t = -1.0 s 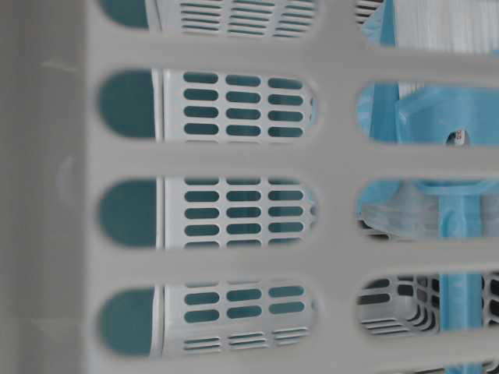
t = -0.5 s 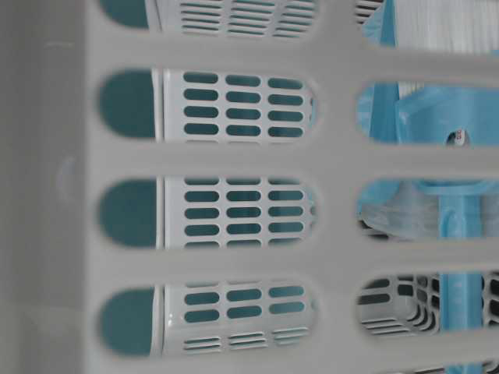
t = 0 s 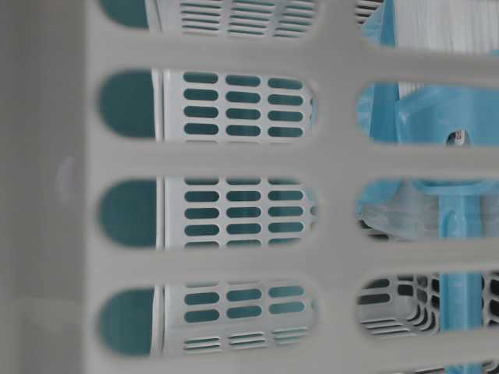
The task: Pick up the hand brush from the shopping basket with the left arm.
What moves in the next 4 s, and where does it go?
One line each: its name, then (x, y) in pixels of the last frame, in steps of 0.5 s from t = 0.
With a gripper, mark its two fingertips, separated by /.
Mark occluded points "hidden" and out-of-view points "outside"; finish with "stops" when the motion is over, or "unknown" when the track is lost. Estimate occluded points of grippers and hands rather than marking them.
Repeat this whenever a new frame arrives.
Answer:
blue hand brush: (455, 144) (455, 144) (455, 144) (455, 144) (455, 144) (455, 144) (452, 143) (453, 143) (296, 133)
black robot gripper: outside (229, 293)/(231, 326) (388, 287)/(398, 312) (427, 287)/(424, 322) (462, 287)/(446, 332) (497, 287)/(467, 342) (488, 290)/(460, 325) (488, 291)/(461, 325) (298, 297)/(265, 324)

